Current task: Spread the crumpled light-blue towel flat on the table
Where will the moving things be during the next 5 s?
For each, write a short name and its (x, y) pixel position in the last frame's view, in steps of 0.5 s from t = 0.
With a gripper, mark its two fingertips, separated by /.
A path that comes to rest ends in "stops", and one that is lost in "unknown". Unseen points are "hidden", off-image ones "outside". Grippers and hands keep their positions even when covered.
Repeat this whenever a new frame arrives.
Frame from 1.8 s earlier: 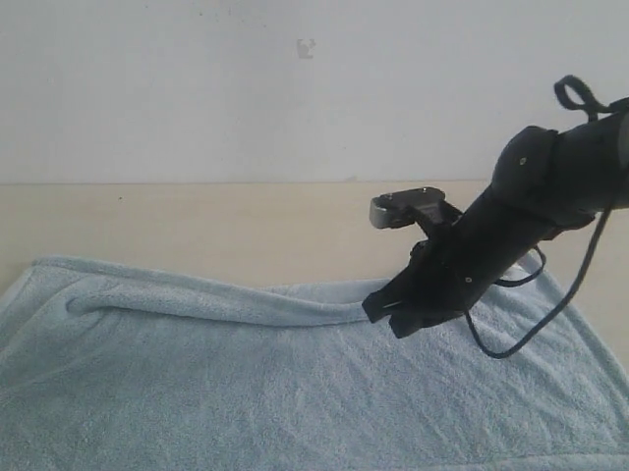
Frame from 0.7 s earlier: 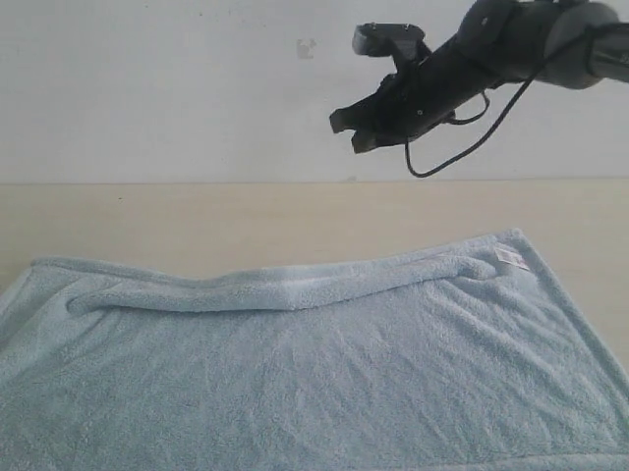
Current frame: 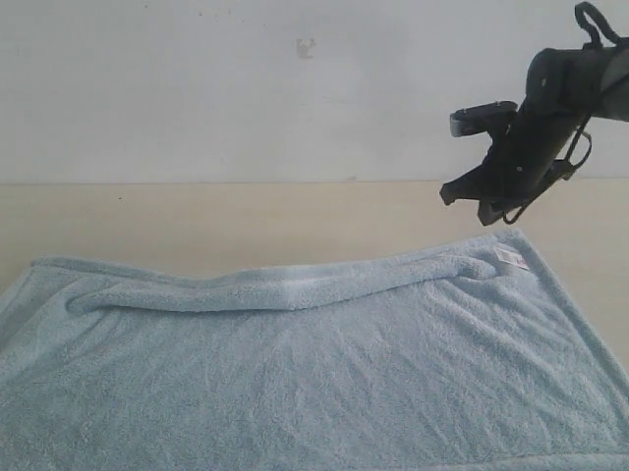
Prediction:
light-blue towel: (318, 360) (318, 360) (321, 356) (324, 351) stops
robot's left gripper: outside outside outside outside (19, 190)/(26, 189) (85, 239)/(88, 239) (98, 232)/(101, 231) (96, 245)/(99, 245) (96, 251)/(99, 251) (87, 247)/(90, 247) (79, 237)/(82, 237)
robot's right gripper: (483, 220)/(483, 220) (511, 229)/(512, 229) (513, 245)/(513, 245) (589, 245)/(589, 245) (555, 225)/(556, 225) (547, 224)/(547, 224) (546, 224)/(546, 224) (533, 225)/(533, 225) (534, 226)/(535, 226) (538, 231)/(538, 231) (573, 239)/(573, 239)

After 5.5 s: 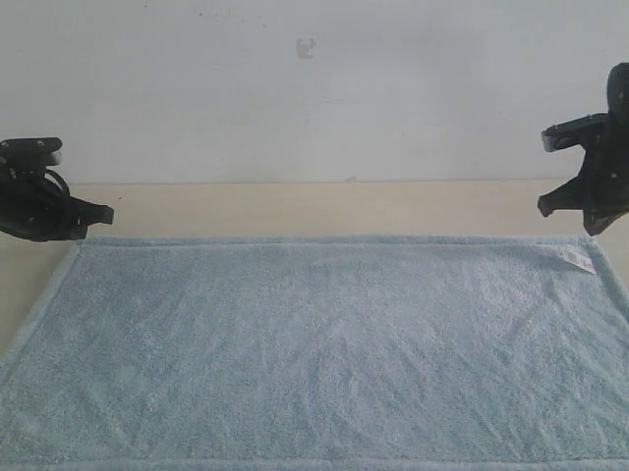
robot's left gripper: (80, 233)/(83, 233) (80, 233)/(83, 233) (80, 234)/(83, 234) (84, 230)/(87, 230) (109, 245)/(112, 245) (88, 244)/(91, 244) (72, 214)/(75, 214) (46, 207)/(49, 207) (16, 310)/(20, 309) (18, 330)/(22, 329) (19, 323)/(22, 321)
robot's right gripper: (591, 230)/(592, 230) (584, 237)/(584, 237) (582, 249)/(582, 249) (599, 246)/(599, 246) (598, 247)/(598, 247) (599, 249)/(599, 249) (590, 231)/(590, 231) (614, 234)/(614, 234) outside outside outside

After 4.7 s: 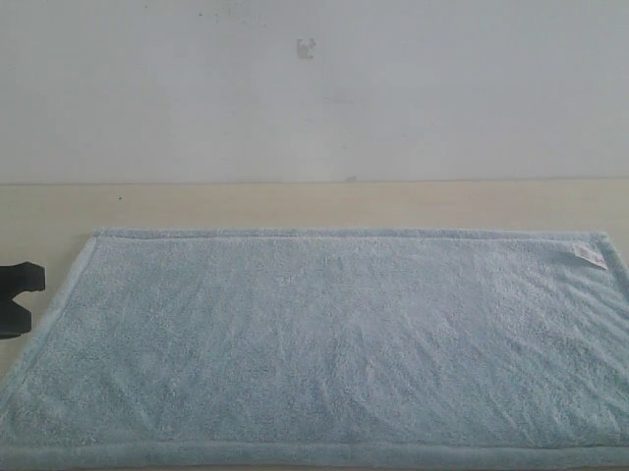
robot's left gripper: (19, 326)/(23, 324) (18, 321)/(22, 320) (15, 317)/(19, 316) (3, 228)/(7, 226) outside outside outside outside stops

